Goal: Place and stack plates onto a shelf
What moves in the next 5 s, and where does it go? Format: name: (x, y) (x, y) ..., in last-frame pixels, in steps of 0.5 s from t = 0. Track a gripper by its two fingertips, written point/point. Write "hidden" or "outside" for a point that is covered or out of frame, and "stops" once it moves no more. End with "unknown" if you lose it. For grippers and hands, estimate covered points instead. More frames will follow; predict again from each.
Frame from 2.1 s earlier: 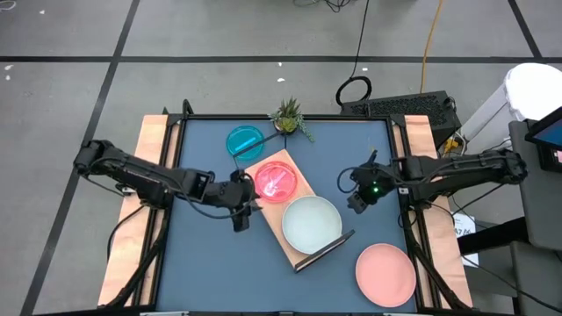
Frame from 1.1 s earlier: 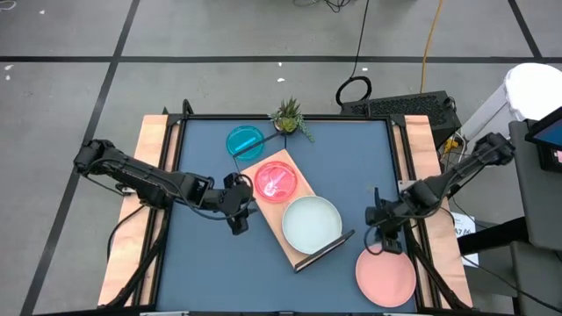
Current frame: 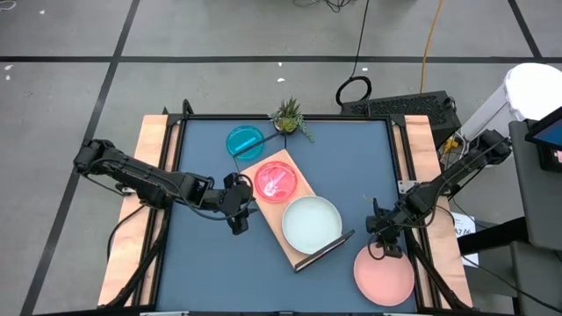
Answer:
pink plate: (384, 275) (382, 276) (379, 280) (377, 284) (374, 285) (370, 280) (365, 269) (349, 235) (333, 201) (322, 186) (316, 200)
robot's right gripper: (377, 248)/(376, 245) (379, 249)/(379, 249) (378, 255)/(378, 255) (380, 260)/(380, 260) (382, 263)/(382, 263) (386, 263)/(386, 263) (377, 246)/(377, 246) (367, 222)/(367, 222) (352, 187)/(353, 187) (344, 171)/(344, 171) (334, 181)/(334, 181)

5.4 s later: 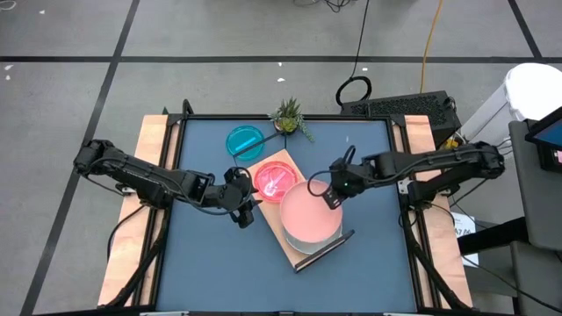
pink plate: (311, 212) (312, 219) (313, 226) (313, 231) stops
robot's left gripper: (259, 191)/(262, 201) (259, 191)/(262, 201) (259, 191)/(262, 201) (259, 191)/(262, 201) (259, 191)/(262, 201) (261, 182)/(265, 191) (250, 144)/(255, 148) (222, 117)/(229, 118) (214, 130)/(224, 129) (219, 142)/(228, 141) (222, 148)/(231, 146)
robot's right gripper: (331, 193)/(331, 193) (327, 206)/(327, 206) (332, 209)/(332, 209) (331, 211)/(332, 211) (330, 208)/(332, 207) (334, 199)/(337, 197) (339, 194)/(342, 191) (340, 195)/(343, 193) (340, 200)/(343, 198) (339, 198)/(342, 196) (338, 193)/(341, 191)

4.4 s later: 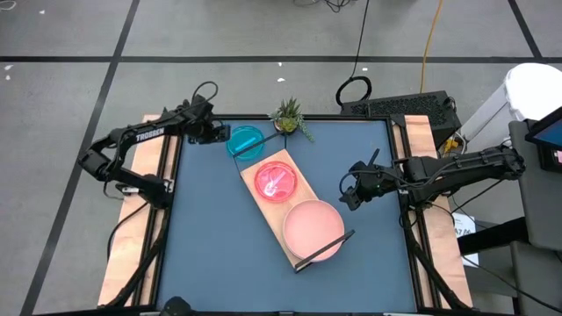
translucent teal plate: (245, 143) (245, 143) (245, 143) (245, 143) (245, 143) (245, 143) (246, 139) (243, 119) (241, 111) (244, 127) (249, 144)
robot's left gripper: (218, 140)/(227, 139) (222, 147)/(231, 146) (223, 149)/(231, 145) (224, 145)/(232, 141) (226, 146)/(232, 143) (226, 146)/(228, 144) (228, 142)/(228, 142) (229, 126)/(229, 126) (224, 116)/(224, 116) (230, 130)/(230, 130) (234, 145)/(234, 145)

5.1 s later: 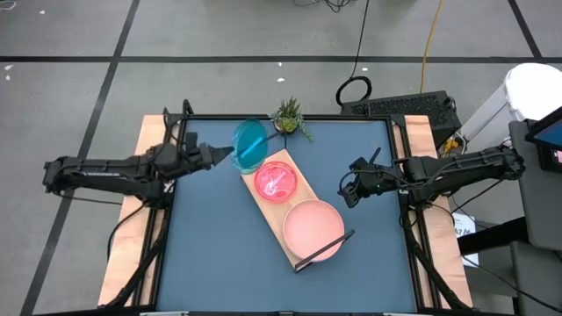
translucent teal plate: (249, 147) (262, 164) (269, 172) (272, 176) (276, 179) stops
robot's left gripper: (234, 148)/(234, 148) (243, 165)/(243, 165) (251, 175)/(251, 175) (253, 179)/(253, 179) (257, 181)/(257, 181) (256, 180)/(256, 179) (255, 180)/(258, 179) (261, 187)/(263, 188) (260, 184)/(261, 186) (258, 181)/(259, 184) (256, 182)/(256, 182)

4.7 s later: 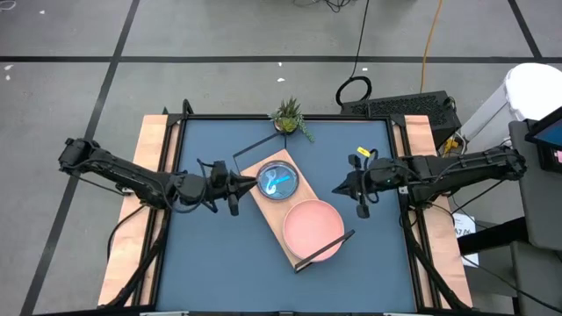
robot's left gripper: (256, 180)/(258, 183) (255, 183)/(255, 183) (250, 191)/(250, 191) (250, 191)/(250, 191) (248, 201)/(248, 201) (246, 196)/(246, 196) (235, 195)/(235, 195) (231, 198)/(231, 198) (230, 192)/(230, 192) (229, 188)/(229, 188) (226, 187)/(226, 187)
robot's right gripper: (332, 191)/(332, 191) (336, 188)/(336, 188) (334, 176)/(334, 176) (335, 170)/(335, 170) (338, 173)/(338, 173) (349, 173)/(349, 173) (349, 181)/(349, 181) (347, 193)/(347, 193) (347, 195)/(347, 195) stops

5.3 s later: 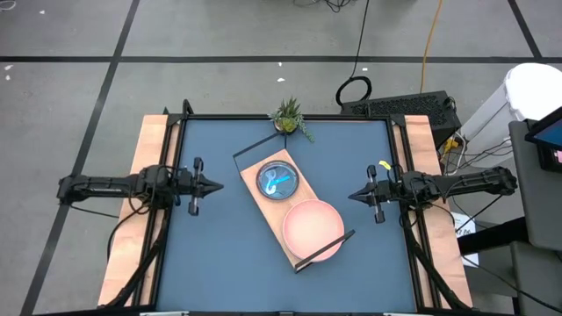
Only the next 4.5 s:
robot's right gripper: (348, 199)/(348, 199) (348, 195)/(348, 195) (351, 191)/(351, 191) stops

